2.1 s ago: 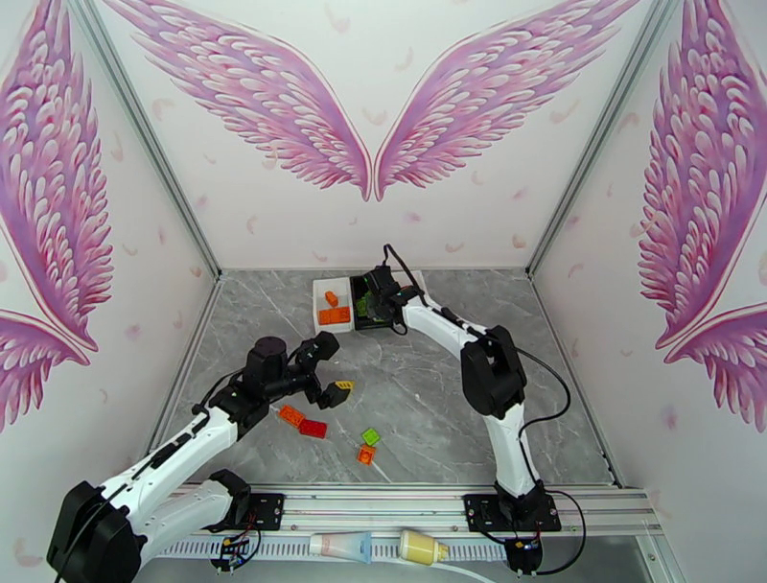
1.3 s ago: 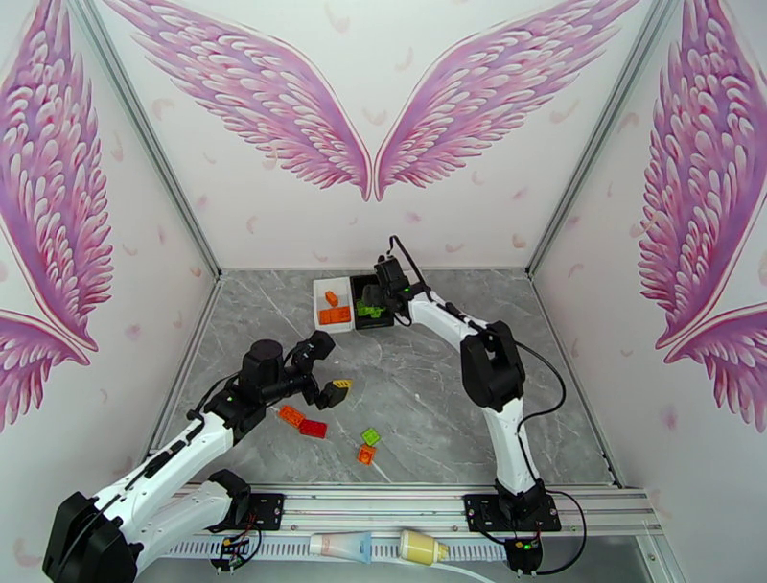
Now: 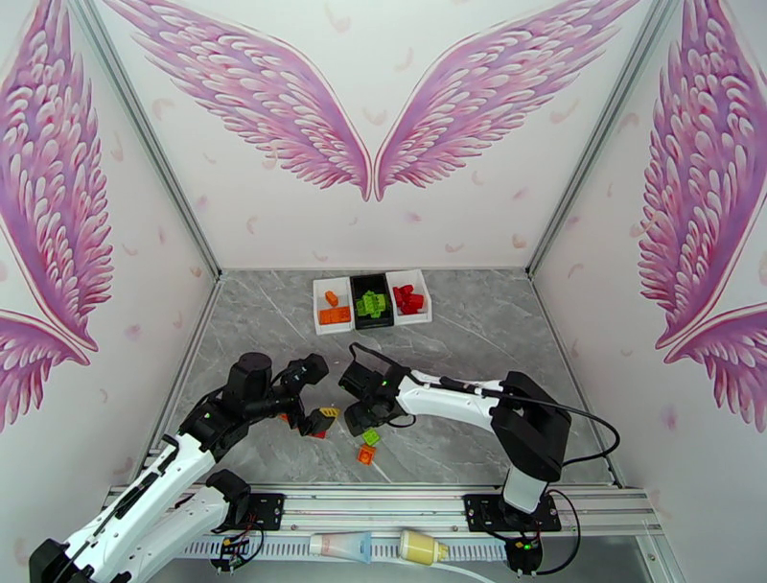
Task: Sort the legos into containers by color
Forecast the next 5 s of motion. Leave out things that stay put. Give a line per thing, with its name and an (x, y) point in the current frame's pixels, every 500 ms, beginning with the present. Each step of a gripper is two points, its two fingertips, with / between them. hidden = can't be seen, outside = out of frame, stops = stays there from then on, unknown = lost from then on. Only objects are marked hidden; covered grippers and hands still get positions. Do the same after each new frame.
green square lego brick: (370, 437) (375, 437) (379, 437) (380, 437) hidden hidden hidden (375, 300) stops
left gripper: (316, 378)/(337, 413) (316, 379)/(337, 413) (316, 380)/(337, 414) (316, 381)/(337, 415) (312, 371)/(338, 402) (305, 361)/(339, 385) (297, 351)/(339, 368) (267, 343)/(314, 349) (245, 353)/(293, 364) (251, 384)/(280, 411) (271, 402)/(278, 428)
right gripper: (356, 432)/(387, 415) (363, 436)/(387, 422) (370, 440)/(387, 429) (372, 440)/(388, 429) (372, 385)/(387, 375) (368, 330)/(382, 322) (364, 295)/(382, 289) (362, 299)/(388, 288) (362, 312)/(391, 292) (362, 319)/(390, 295) (361, 320)/(389, 295)

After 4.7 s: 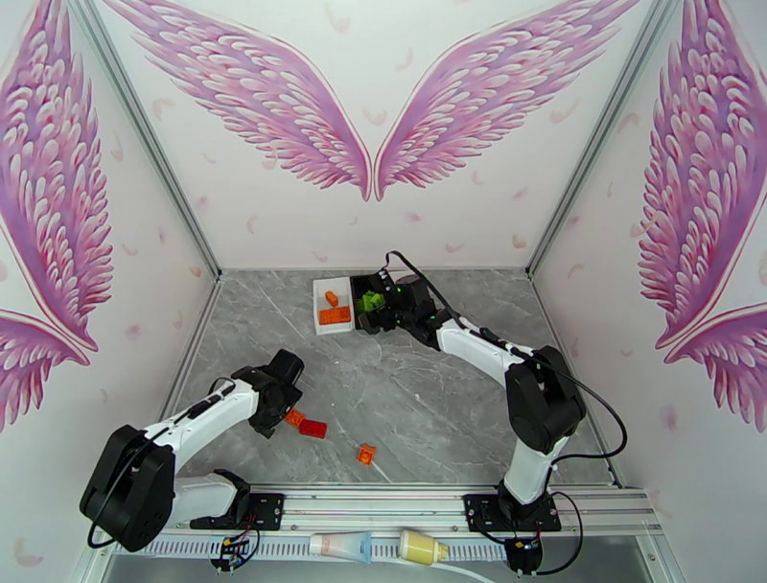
long orange lego brick: (291, 416) (291, 416) (293, 398) (317, 328) hidden hidden (325, 313) stops
left gripper: (258, 398)/(274, 432) (279, 405)/(280, 426) (295, 391)/(285, 403) (321, 322)/(310, 333) (330, 299)/(318, 310) (332, 292)/(312, 310) (328, 288)/(298, 313) (302, 302)/(272, 329) (292, 313)/(261, 341) stops
right gripper: (362, 319)/(389, 295) (361, 320)/(389, 295) (361, 323)/(387, 298) (363, 329)/(391, 305) (363, 331)/(392, 307) (359, 339)/(386, 313) (338, 371)/(361, 339) (314, 434)/(325, 395) (306, 455)/(313, 414) (308, 446)/(313, 417) (310, 437)/(314, 419)

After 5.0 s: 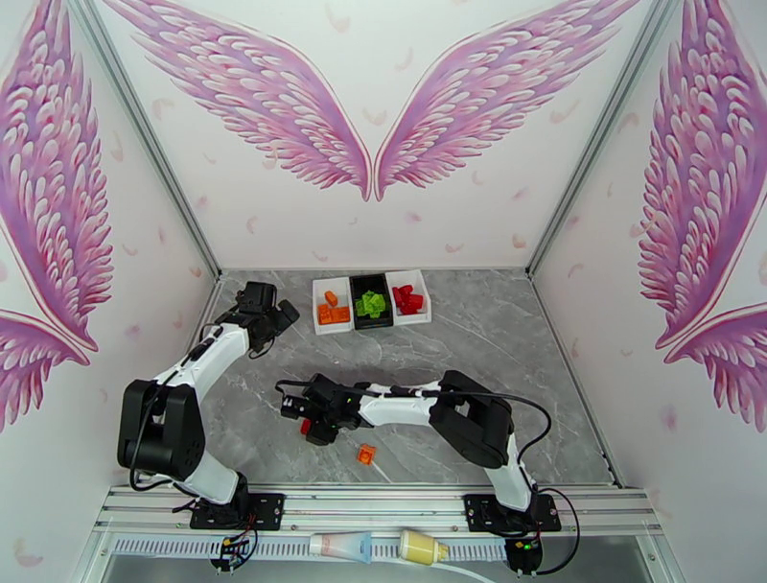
red rectangular lego brick: (313, 427) (354, 375) (395, 323) (411, 303) stops
left gripper: (295, 314)/(260, 339) (300, 320)/(296, 339) (305, 325)/(332, 339) (316, 334)/(354, 349) (331, 345)/(367, 364) (347, 356)/(380, 380) (362, 386)/(384, 419) (373, 414)/(378, 455) (371, 433)/(372, 464) (361, 437)/(368, 451) (351, 396)/(361, 406)
right gripper: (310, 437)/(314, 419) (348, 385)/(357, 370) (386, 333)/(400, 321) (401, 307)/(419, 297) (399, 299)/(423, 290) (398, 291)/(427, 283) (402, 302)/(435, 291) (405, 315)/(440, 303) (405, 319)/(441, 307) (404, 320)/(440, 307) (400, 323)/(434, 309)

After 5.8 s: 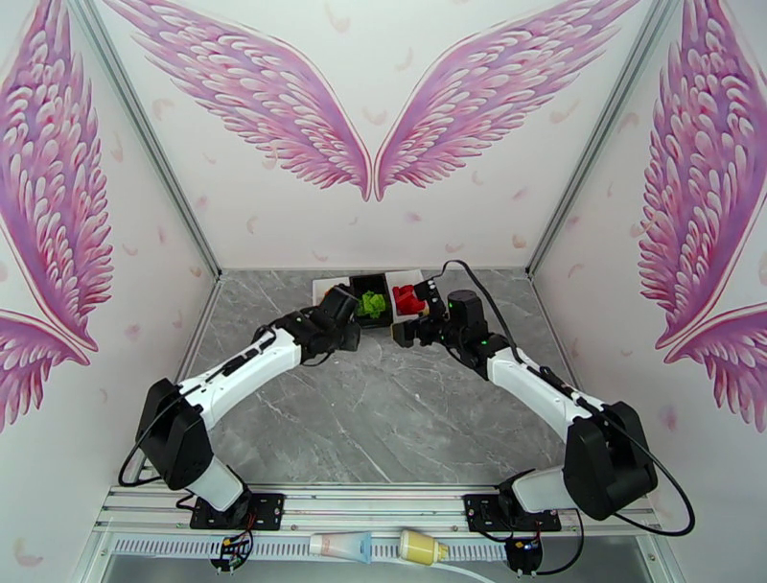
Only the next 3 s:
left gripper: (336, 332)/(351, 337) (332, 311)/(349, 314) (325, 298)/(345, 299) (294, 310)/(325, 312) (263, 323)/(305, 324) (237, 340)/(284, 339) (227, 348)/(274, 344)
right gripper: (393, 329)/(424, 311) (375, 325)/(404, 304) (364, 322)/(393, 300) (394, 322)/(429, 308) (423, 322)/(465, 316) (445, 334)/(489, 332) (451, 341)/(496, 341)

